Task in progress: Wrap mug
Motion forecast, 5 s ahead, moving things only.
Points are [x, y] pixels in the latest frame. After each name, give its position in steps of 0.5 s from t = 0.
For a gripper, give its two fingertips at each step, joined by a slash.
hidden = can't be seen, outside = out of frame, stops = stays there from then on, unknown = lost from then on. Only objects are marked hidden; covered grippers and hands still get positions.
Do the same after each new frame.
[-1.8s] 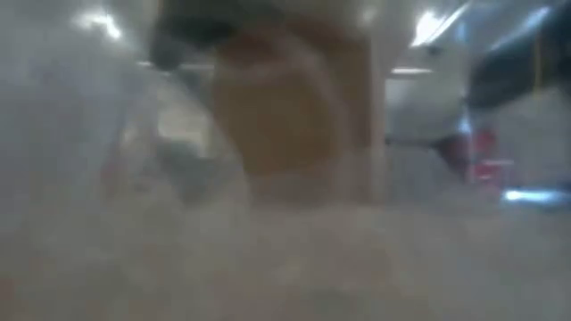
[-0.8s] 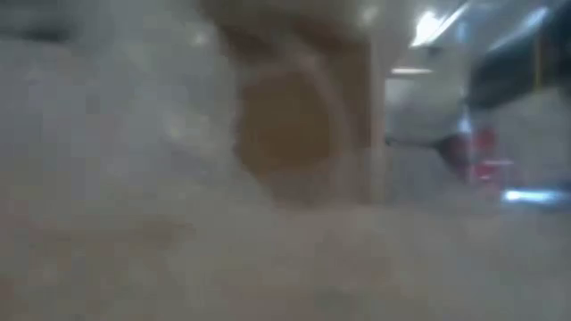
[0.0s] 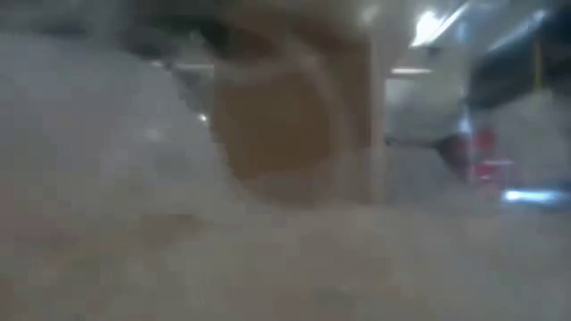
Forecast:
translucent white plastic wrap: [98, 134] [94, 129] [94, 129] [94, 129] [94, 129] [96, 132] [101, 134] [108, 134] stops
left gripper: [147, 55]/[165, 58] [153, 64]/[168, 66] [155, 64]/[169, 66] [159, 66]/[172, 68] [156, 67]/[170, 68] [150, 57]/[166, 62] [147, 51]/[165, 56] [75, 35]/[93, 41] [29, 36]/[46, 38] [32, 43]/[47, 43] [33, 44]/[49, 44]
right gripper: [210, 49]/[223, 54] [205, 52]/[221, 57] [205, 52]/[221, 57] [205, 52]/[221, 57] [203, 52]/[220, 57] [190, 55]/[206, 68] [183, 58]/[198, 76] outside [152, 49]/[187, 76] stops

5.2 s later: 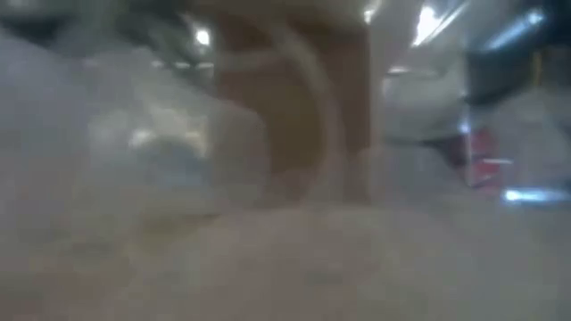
translucent white plastic wrap: [112, 134] [115, 134] [109, 133] [98, 130] [94, 131] [91, 133] [89, 134] [89, 134] [89, 134] [82, 134] [80, 134]
left gripper: [34, 45]/[49, 45] [39, 34]/[55, 36] [44, 34]/[62, 39] [49, 28]/[70, 36] [49, 28]/[72, 36] [49, 27]/[74, 36] [46, 25]/[71, 34] [37, 21]/[60, 29] [57, 32]/[83, 41] [70, 41]/[96, 48] [74, 44]/[99, 49]
right gripper: [152, 49]/[187, 76] outside [222, 127]/[255, 100] [130, 29]/[172, 22] [133, 37]/[183, 41] [136, 46]/[194, 60] [138, 52]/[201, 71] outside [134, 36]/[192, 40] [141, 46]/[185, 54] [143, 49]/[183, 58]

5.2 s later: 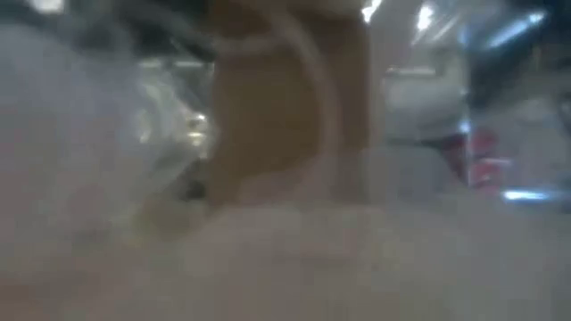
translucent white plastic wrap: [80, 134] [85, 134] [80, 129] [84, 148] [78, 155] [65, 145] [51, 131] [36, 116] [51, 123] [64, 132] [63, 134]
left gripper: [76, 45]/[100, 49] [31, 20]/[54, 27] [4, 13]/[22, 22] [1, 25]/[19, 15] [4, 30]/[32, 17] [65, 78]/[82, 78] [90, 81]/[103, 84] [103, 71]/[114, 71] outside [45, 25]/[89, 40] [66, 30]/[103, 44]
right gripper: [143, 49]/[183, 58] [103, 37]/[143, 31] [177, 91]/[192, 91] [160, 97]/[177, 102] [128, 109]/[163, 114] [124, 106]/[150, 105] [131, 99]/[155, 95] [138, 92]/[165, 85] [135, 26]/[165, 29] [137, 44]/[161, 43] [142, 60]/[164, 60]

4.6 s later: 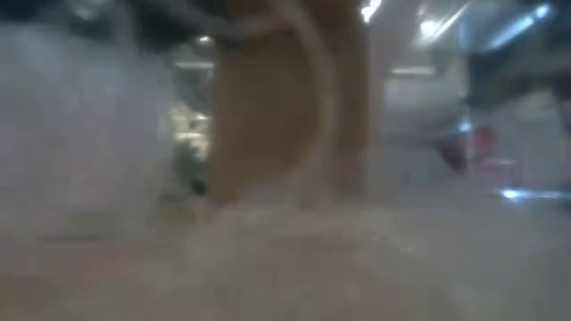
translucent white plastic wrap: [67, 134] [62, 134] [59, 128] [55, 123] [44, 124] [27, 129] [29, 131] [31, 133] [56, 119] [80, 119] [76, 125]
left gripper: [45, 25]/[89, 40] [71, 31]/[107, 45] [75, 27]/[109, 41] [79, 24]/[111, 37] [85, 61]/[112, 71] [94, 125]/[112, 129] [90, 117]/[109, 119] [86, 109]/[107, 109] [163, 93]/[177, 106] [192, 82]/[203, 98] [174, 67]/[192, 78]
right gripper: [138, 52]/[161, 49] [143, 62]/[165, 62] [145, 59]/[180, 67] [146, 55]/[195, 71] [147, 74]/[203, 87] [147, 107]/[207, 111] [141, 104]/[191, 114] [135, 101]/[175, 117] outside outside outside

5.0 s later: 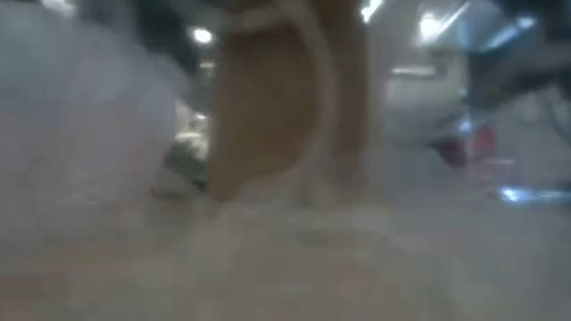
translucent white plastic wrap: [76, 125] [76, 120] [67, 143] [49, 134] [31, 125] [13, 116] stops
left gripper: [174, 67]/[192, 78] outside [76, 111]/[98, 107] [52, 82]/[73, 77] [28, 52]/[48, 48] [4, 22]/[22, 18] stops

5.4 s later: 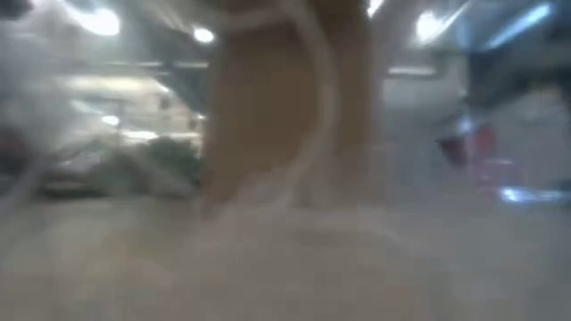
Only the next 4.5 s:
red mug in white foam net: hidden hidden hidden hidden hidden [551, 89] [460, 112] [439, 124] [442, 129] [444, 130]
right gripper: outside outside outside outside outside outside [443, 100]/[433, 89] [447, 108]/[436, 96] [451, 116]/[439, 103] [453, 117]/[441, 103]

